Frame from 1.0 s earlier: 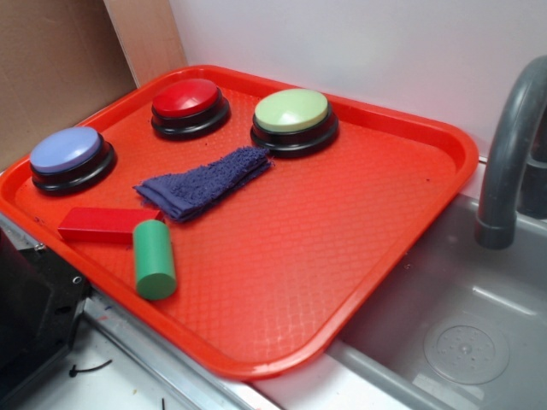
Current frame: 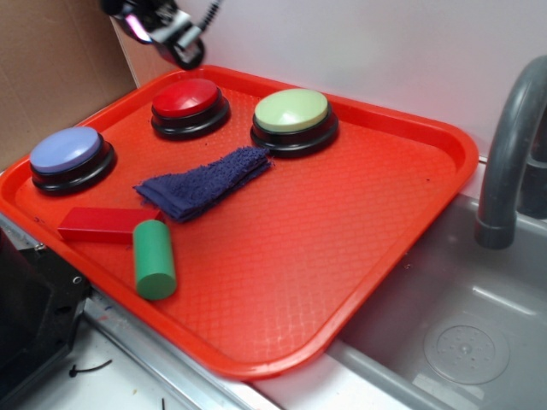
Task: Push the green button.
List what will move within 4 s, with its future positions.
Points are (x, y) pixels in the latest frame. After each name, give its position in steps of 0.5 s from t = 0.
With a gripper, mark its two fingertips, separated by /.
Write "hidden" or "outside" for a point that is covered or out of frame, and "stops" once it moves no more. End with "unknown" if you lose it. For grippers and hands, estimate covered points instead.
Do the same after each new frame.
robot's right gripper: (155, 38)/(190, 57) (219, 67)/(252, 94) (256, 90)/(289, 117) (270, 109)/(304, 136) (249, 73)/(285, 102) (198, 48)/(235, 75) (152, 38)/(192, 62) (111, 31)/(152, 50) (90, 20)/(135, 33)

